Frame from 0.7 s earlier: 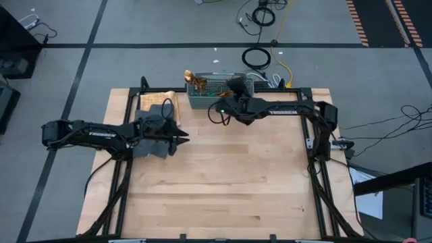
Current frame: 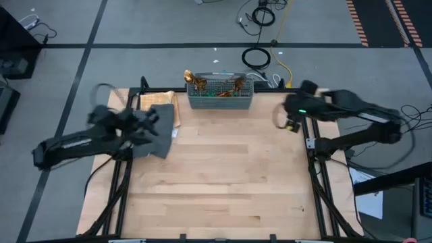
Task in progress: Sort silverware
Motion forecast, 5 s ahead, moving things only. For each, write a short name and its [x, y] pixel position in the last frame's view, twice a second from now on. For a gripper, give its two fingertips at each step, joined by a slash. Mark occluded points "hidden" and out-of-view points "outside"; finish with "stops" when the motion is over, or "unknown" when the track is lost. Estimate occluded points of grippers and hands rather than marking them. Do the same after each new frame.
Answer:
robot's left gripper: [159, 135]/[154, 141] [136, 137]/[131, 145] [158, 140]/[155, 147] [160, 146]/[156, 152] [164, 142]/[162, 148] [167, 138]/[165, 144] [167, 134]/[166, 139] [168, 129]/[169, 134] [169, 133]/[169, 139] stops
robot's right gripper: [283, 108]/[287, 100] [276, 122]/[279, 115] [267, 149]/[266, 141] [274, 154]/[272, 146] [276, 156]/[274, 148] [272, 158]/[270, 150] stops

